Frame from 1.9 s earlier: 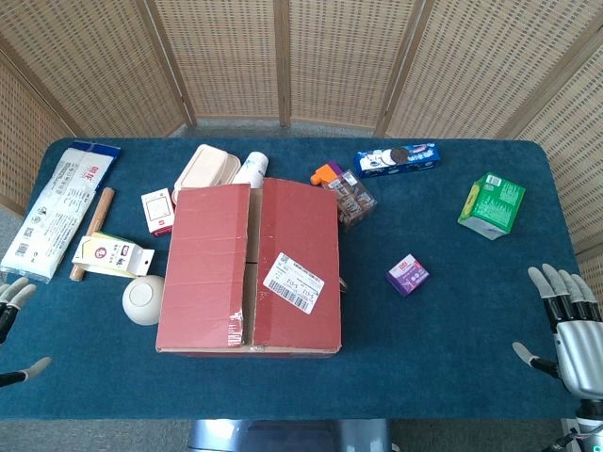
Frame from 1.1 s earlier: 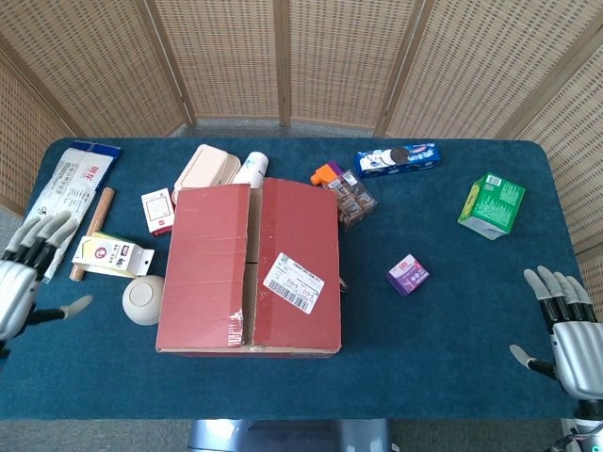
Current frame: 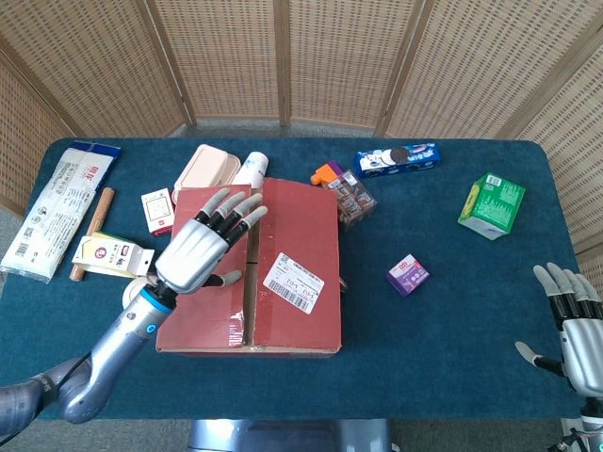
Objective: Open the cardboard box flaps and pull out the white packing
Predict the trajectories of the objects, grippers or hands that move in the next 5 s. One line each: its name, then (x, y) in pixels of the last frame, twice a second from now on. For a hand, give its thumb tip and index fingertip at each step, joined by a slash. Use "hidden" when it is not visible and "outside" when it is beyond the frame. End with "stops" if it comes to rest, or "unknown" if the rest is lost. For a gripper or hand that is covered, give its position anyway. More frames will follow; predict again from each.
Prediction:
red cardboard box: (252, 268) (252, 268) (252, 267) (285, 270) (278, 270) (276, 271) (276, 270) (275, 270) (269, 270) (246, 270) (236, 271)
left robot hand: (239, 273)/(266, 209) (262, 268)/(290, 200) (310, 257)/(344, 186) (394, 259)/(450, 193) (375, 262)/(426, 198) (310, 273)/(357, 212) (265, 270)/(317, 213) (232, 266)/(280, 202) (193, 262)/(233, 190) (144, 260)/(176, 186) (128, 263)/(154, 191)
right robot hand: (517, 344)/(536, 267) (515, 344)/(532, 268) (517, 343)/(534, 267) (525, 339)/(546, 263) (523, 344)/(542, 268) (518, 343)/(536, 266) (519, 343)/(538, 266) (517, 344)/(535, 268) (514, 347)/(530, 270) (508, 349)/(522, 272) (503, 350)/(516, 274)

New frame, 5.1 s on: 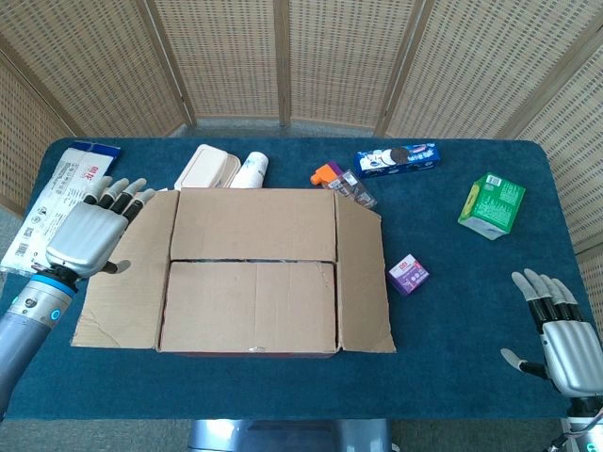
red cardboard box: (237, 271) (239, 271) (239, 271) (239, 271) (239, 271) (241, 256) (241, 251) (241, 259) stops
left robot hand: (129, 264)/(154, 192) (179, 272)/(207, 206) (211, 266)/(239, 200) (217, 249)/(244, 181) (221, 205)/(246, 134) (237, 169)/(261, 94) (248, 174)/(269, 105) (233, 220)/(239, 176) (247, 248)/(236, 226) (258, 254)/(243, 242) (278, 265)/(251, 254)

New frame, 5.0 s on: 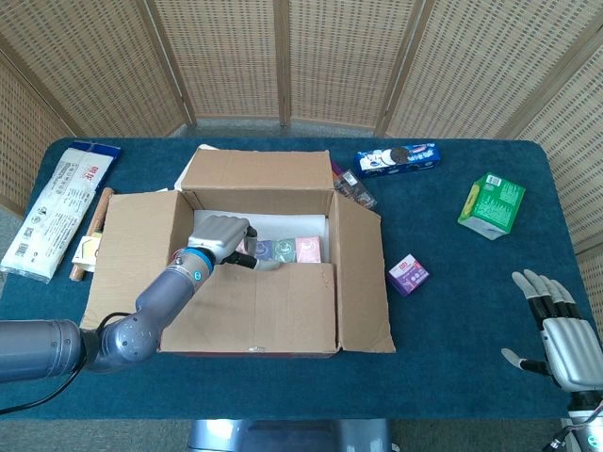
red cardboard box: (241, 259) (241, 259) (241, 259) (241, 259) (241, 259) (241, 259) (241, 259) (240, 268) (241, 294) stops
left robot hand: (278, 265)/(251, 254) (284, 279)/(255, 265) (286, 284)/(261, 268) (296, 279)/(275, 268) (297, 280)/(283, 274) (297, 287)/(289, 283) (300, 317)/(294, 306) (301, 361)/(288, 350) (298, 378)/(285, 365) (265, 309)/(272, 239) (143, 279)/(138, 203)

